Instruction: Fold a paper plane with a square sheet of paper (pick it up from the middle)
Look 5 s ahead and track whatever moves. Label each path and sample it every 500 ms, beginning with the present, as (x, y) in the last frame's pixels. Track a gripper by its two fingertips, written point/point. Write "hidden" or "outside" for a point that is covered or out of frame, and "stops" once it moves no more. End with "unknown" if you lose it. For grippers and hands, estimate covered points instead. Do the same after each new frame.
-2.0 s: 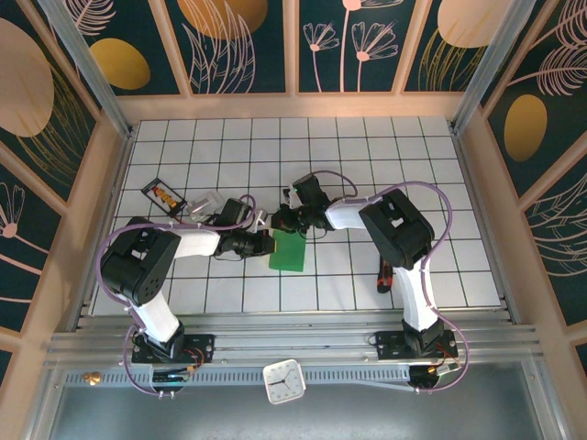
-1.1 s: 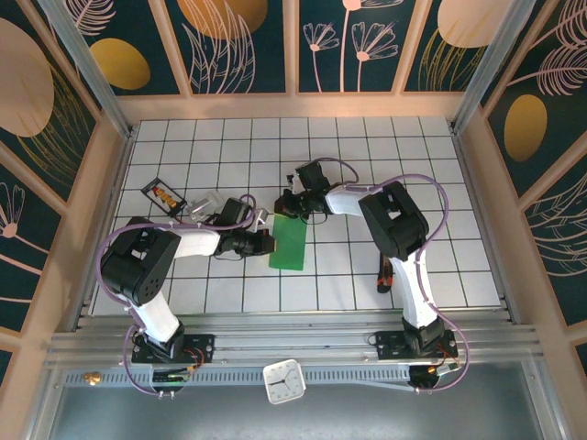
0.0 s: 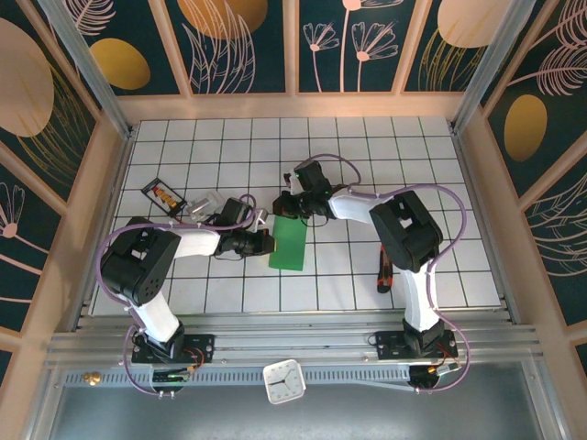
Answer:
robot's right gripper: (274, 211)/(274, 212) (271, 223)/(271, 223) (273, 225)/(273, 225) (273, 221)/(273, 222) (273, 216)/(273, 216) (273, 211)/(273, 211) (278, 200)/(278, 201) (288, 192)/(288, 193) (271, 202)/(272, 202) stops

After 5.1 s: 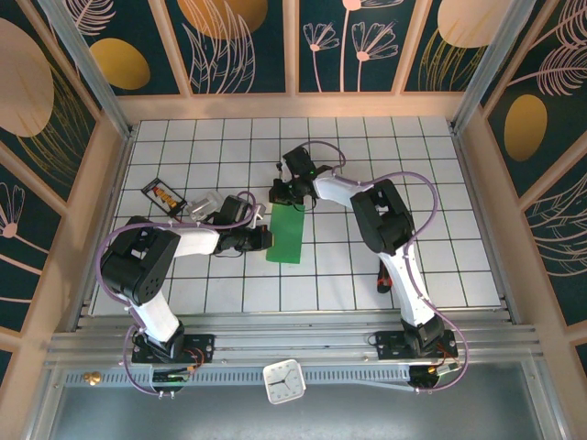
robot's left gripper: (270, 243)/(271, 243) (270, 243)/(271, 243) (270, 243)/(271, 243) (267, 246)/(271, 245) (269, 244)/(269, 244) (269, 238)/(269, 238) (267, 243)/(267, 243) (265, 249)/(265, 249) (266, 256)/(266, 256) (269, 263)/(269, 263) (269, 271)/(269, 271)
robot's right gripper: (272, 200)/(273, 200) (282, 190)/(283, 190) (272, 209)/(272, 209) (275, 214)/(275, 214) stops

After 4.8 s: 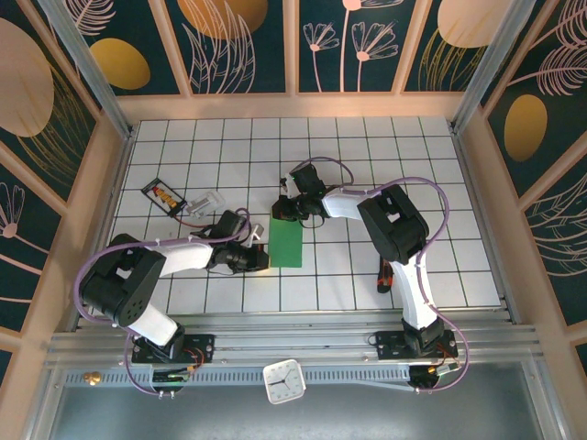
robot's left gripper: (268, 266)/(268, 266) (274, 262)/(274, 262) (271, 253)/(271, 253) (269, 259)/(269, 259) (268, 263)/(268, 263) (268, 272)/(268, 271) (273, 236)/(273, 236) (271, 241)/(271, 240) stops

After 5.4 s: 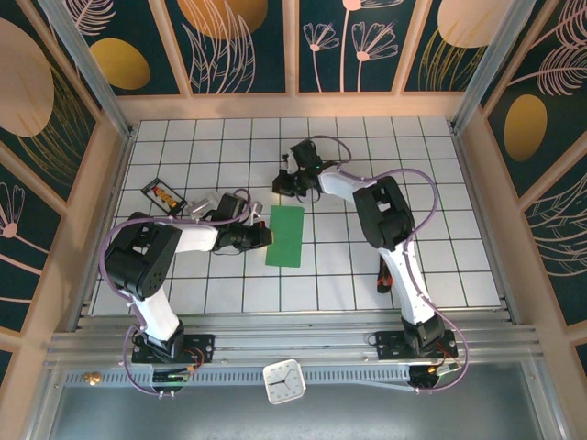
robot's left gripper: (271, 241)/(272, 241) (270, 229)/(277, 226) (266, 248)/(267, 248) (271, 265)/(272, 265) (276, 252)/(276, 252) (276, 255)/(276, 255) stops
robot's right gripper: (274, 191)/(274, 191) (300, 195)/(305, 196) (285, 234)/(295, 235) (295, 229)/(305, 230) (296, 247)/(307, 247) (301, 259)/(308, 260) (302, 267)/(309, 268) (300, 266)/(308, 267) (299, 264)/(306, 266) (299, 257)/(304, 259) (298, 253)/(302, 255)

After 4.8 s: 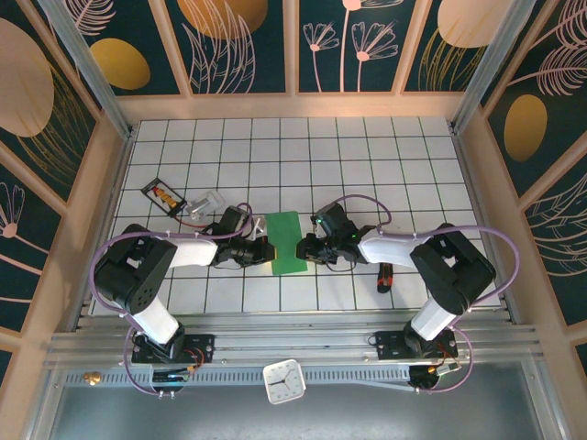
green folded paper: (286, 243) (286, 243) (284, 244) (283, 243) (282, 241) (282, 239) (282, 238) (282, 238) (285, 245) (297, 250) (296, 251)
robot's left gripper: (275, 257)/(275, 256) (274, 256)/(275, 256) (272, 246)/(280, 245) (263, 243)/(277, 247) (275, 244)/(291, 254) (281, 242)/(299, 255) (286, 243)/(295, 250) (291, 246)/(293, 248) (299, 253)/(299, 253) (307, 259)/(307, 260) (304, 263)/(305, 263)
robot's right gripper: (297, 255)/(302, 256) (301, 252)/(303, 252) (300, 251)/(300, 251) (297, 248)/(297, 248) (296, 241)/(297, 241) (296, 240)/(296, 241) (295, 240)/(296, 241) (296, 243)/(297, 243) (305, 239)/(308, 243) (314, 217)/(322, 222) (306, 231)/(309, 233)

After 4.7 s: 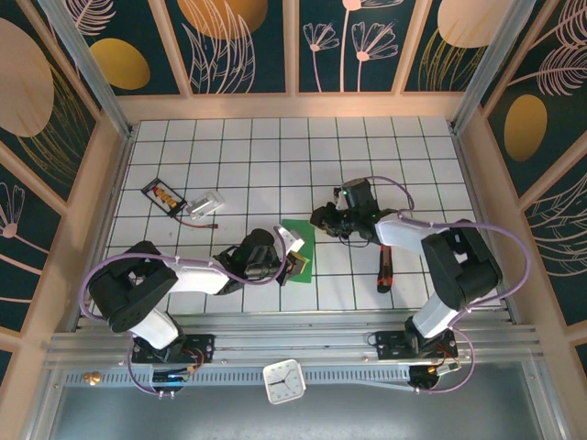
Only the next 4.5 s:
robot's left gripper: (305, 262)/(305, 262) (304, 263)/(304, 263) (298, 257)/(298, 257) (296, 252)/(296, 252) (292, 251)/(292, 251) (289, 252)/(289, 252) stops
robot's right gripper: (310, 221)/(314, 224) (307, 235)/(309, 236) stops

